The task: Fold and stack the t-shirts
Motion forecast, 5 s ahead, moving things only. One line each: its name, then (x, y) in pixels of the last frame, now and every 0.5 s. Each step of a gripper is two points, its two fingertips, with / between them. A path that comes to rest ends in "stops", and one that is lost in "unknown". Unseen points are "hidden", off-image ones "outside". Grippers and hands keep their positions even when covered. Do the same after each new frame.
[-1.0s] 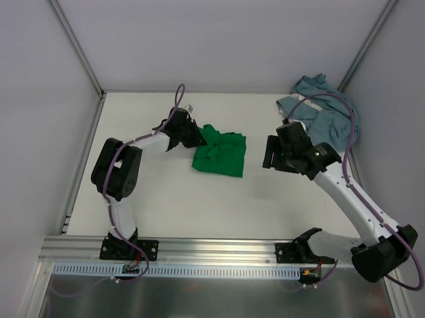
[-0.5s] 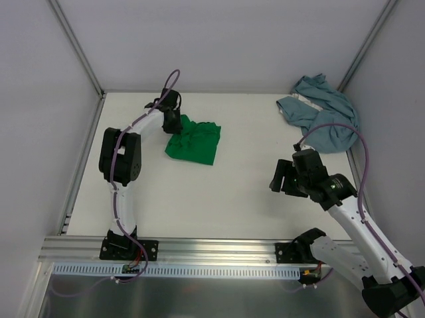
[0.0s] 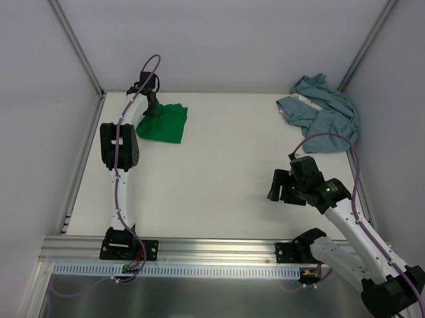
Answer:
folded green t-shirt: (162, 123) (140, 116) (128, 111) (129, 109) (126, 108) stops
robot's left gripper: (148, 115)/(148, 115) (120, 110)/(121, 110) (118, 104)/(119, 104) (118, 99)/(119, 100) (114, 101)/(114, 102) (98, 103)/(118, 104) (111, 54)/(136, 57) (157, 101)/(184, 109) (130, 142)/(157, 151) (138, 153)/(163, 162) (141, 153)/(166, 162)
robot's right gripper: (269, 196)/(286, 199) (266, 202)/(282, 204) (261, 203)/(277, 206) (259, 203)/(275, 206) (259, 203)/(275, 206) (259, 202)/(275, 205) (259, 200)/(276, 203) (272, 194)/(295, 196) (295, 181)/(322, 182) (308, 182)/(336, 185) (299, 175)/(328, 177)

